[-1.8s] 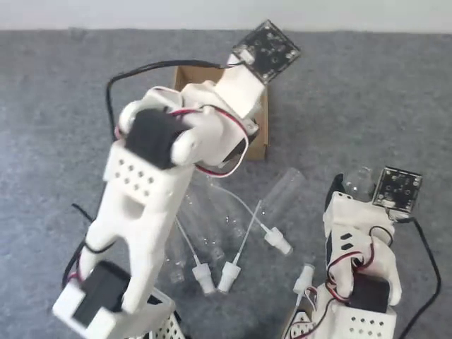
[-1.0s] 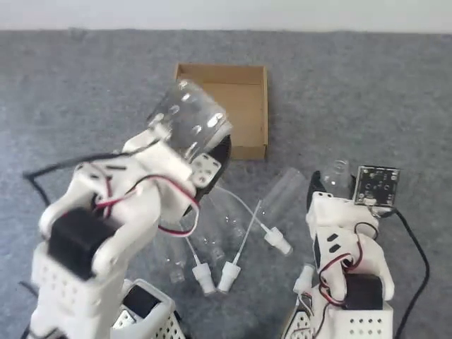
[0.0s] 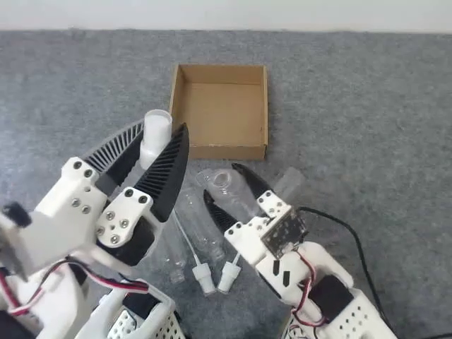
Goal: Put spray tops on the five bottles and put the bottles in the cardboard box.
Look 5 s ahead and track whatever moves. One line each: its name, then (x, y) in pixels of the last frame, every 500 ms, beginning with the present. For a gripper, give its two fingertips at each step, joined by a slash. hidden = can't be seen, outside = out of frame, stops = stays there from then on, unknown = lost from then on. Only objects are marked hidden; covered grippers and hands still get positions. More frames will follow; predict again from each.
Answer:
white spray top: (155, 142) (150, 136) (147, 141) (143, 146) (140, 152) (155, 149) (171, 152) (181, 157) (187, 165) (191, 182) (206, 180)
clear plastic bottle: (232, 198) (215, 206) (209, 214) (202, 222) (196, 230) (199, 229) (202, 227) (204, 225) (209, 219) (216, 211) (222, 208)
left gripper: (146, 118)/(186, 123) (141, 115)/(184, 117) (140, 119)/(178, 121) (139, 122)/(172, 124) (138, 126)/(166, 128) (149, 128)/(179, 127) (163, 134)/(193, 133) (174, 141)/(202, 141) (181, 142)/(210, 144) (186, 140)/(220, 148) (193, 148)/(201, 151)
right gripper: (205, 190)/(233, 164) (186, 198)/(210, 169) (179, 210)/(202, 179) (172, 222)/(194, 189) (165, 234)/(185, 198) (168, 234)/(188, 196) (170, 233)/(191, 195) (172, 232)/(195, 194) (178, 226)/(203, 189) (186, 216)/(213, 182) (191, 209)/(212, 177)

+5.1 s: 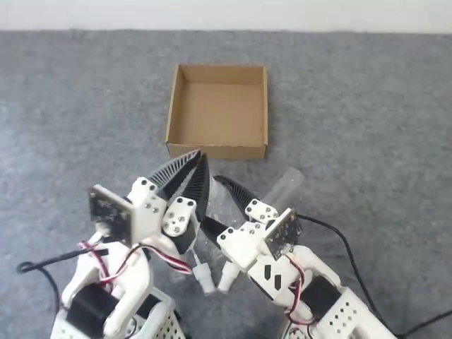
white spray top: (209, 184) (209, 183) (220, 174) (225, 170) (234, 162) (246, 151) (235, 126) (217, 99) (200, 71) (189, 58) (187, 48)
clear plastic bottle: (224, 208) (226, 205) (231, 198) (234, 195) (241, 187) (250, 177) (239, 153) (223, 126) (207, 98) (196, 84) (194, 76)
left gripper: (200, 150)/(206, 153) (191, 146)/(198, 148) (131, 131)/(161, 131) (119, 150)/(131, 150) (116, 158)/(121, 158) (121, 160)/(125, 160) (120, 161)/(124, 161) (118, 161)/(122, 161) stops
right gripper: (193, 209)/(214, 177) (195, 205)/(217, 174) (203, 186)/(230, 166) (208, 183)/(235, 164) (214, 174)/(245, 156) (222, 160)/(257, 143) (213, 139)/(247, 123) (198, 115)/(232, 101) (184, 92)/(217, 79) (175, 77)/(206, 67) (174, 65)/(202, 56)

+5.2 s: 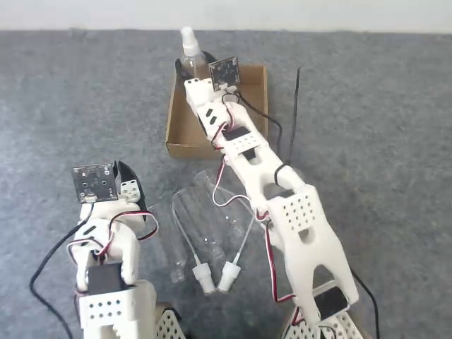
left gripper: (115, 161)/(120, 161) (115, 161)/(120, 161) (115, 161)/(120, 161) (115, 161)/(120, 161) (115, 161)/(120, 161) (115, 161)/(120, 161) (115, 161)/(120, 161) (115, 161)/(120, 161) (115, 161)/(120, 161) (113, 161)/(118, 161) (101, 160)/(106, 160)
right gripper: (177, 59)/(205, 52) (174, 61)/(201, 53) (174, 61)/(199, 53) (175, 61)/(202, 52) (179, 62)/(208, 52) (181, 64)/(215, 55) (180, 63)/(214, 55) (178, 65)/(213, 57) (184, 67)/(217, 60) (200, 75)/(230, 66) (210, 78)/(240, 69)

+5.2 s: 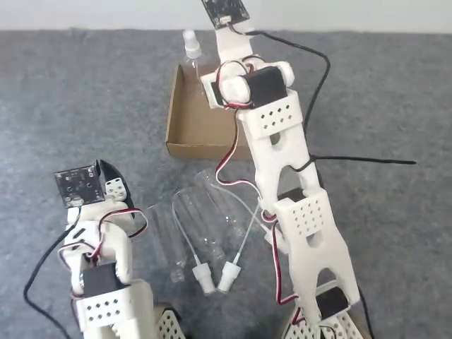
clear plastic bottle: (280, 196) (280, 196) (280, 196) (280, 196) (280, 196) (280, 196) (281, 196) (281, 196) (282, 196) (300, 200) (318, 205)
white spray top: (271, 234) (271, 234) (271, 234) (271, 234) (271, 234) (271, 234) (271, 234) (271, 234) (271, 234) (276, 233) (281, 231)
right gripper: (214, 79)/(244, 71) (234, 85)/(266, 76) (250, 123)/(283, 113) (267, 158)/(300, 147) (274, 177)/(304, 161) (280, 197)/(295, 171) (283, 208)/(289, 177) (281, 210)/(287, 178) (280, 211)/(286, 179) (294, 215)/(303, 184) (308, 218)/(321, 188)

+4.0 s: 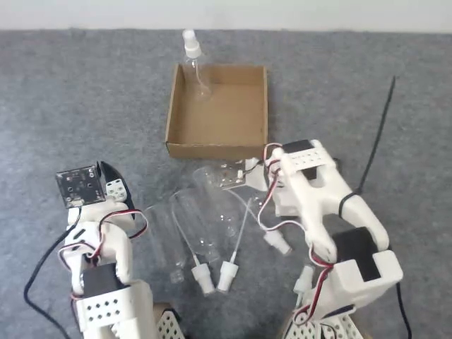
clear plastic bottle: (282, 196) (300, 200) (318, 205) (332, 209) (331, 213) (329, 214) (329, 211) (329, 208) (331, 217) (355, 213) (378, 209)
white spray top: (271, 234) (276, 233) (281, 231) (286, 229) stops
left gripper: (97, 162)/(102, 161) (97, 161)/(101, 161) (96, 161)/(101, 160) (96, 160)/(101, 160) (96, 160)/(101, 160) (96, 160)/(101, 160) (96, 160)/(101, 160) (96, 160)/(101, 160) (105, 163)/(110, 162) (151, 176)/(155, 177) (196, 189)/(201, 191)
right gripper: (280, 211)/(286, 179) (294, 215)/(303, 184) (308, 218)/(321, 188) (318, 221)/(334, 193) (310, 223)/(328, 195) (306, 226)/(323, 197) (309, 223)/(327, 197) (318, 215)/(339, 197) (319, 211)/(347, 205) (343, 205)/(371, 208) (366, 200)/(395, 211)

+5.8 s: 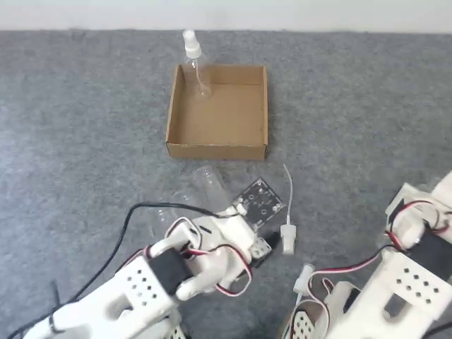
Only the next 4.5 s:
clear plastic bottle: (412, 203) (414, 203) (414, 203) (414, 203) (414, 203) (414, 203) (414, 203) (389, 196) (363, 189) (327, 178)
white spray top: (303, 284) (303, 284) (295, 286) (287, 288) (273, 284) (255, 275) (237, 267) (220, 229) (202, 192) (186, 171)
left gripper: (275, 230)/(280, 234) (294, 252)/(305, 265) (293, 262)/(303, 275) (291, 272)/(301, 286) (283, 267)/(293, 281) (269, 252)/(280, 266) (256, 238)/(268, 251) (229, 201)/(243, 209) (202, 164)/(218, 168) (178, 145)/(196, 145)
right gripper: (399, 196)/(427, 215) (400, 196)/(428, 215) (400, 196)/(428, 215) (400, 196)/(428, 215) (400, 196)/(428, 215) (400, 196)/(428, 215) (400, 196)/(428, 215) (371, 188)/(404, 199) (342, 179)/(380, 183) (306, 173)/(343, 168)

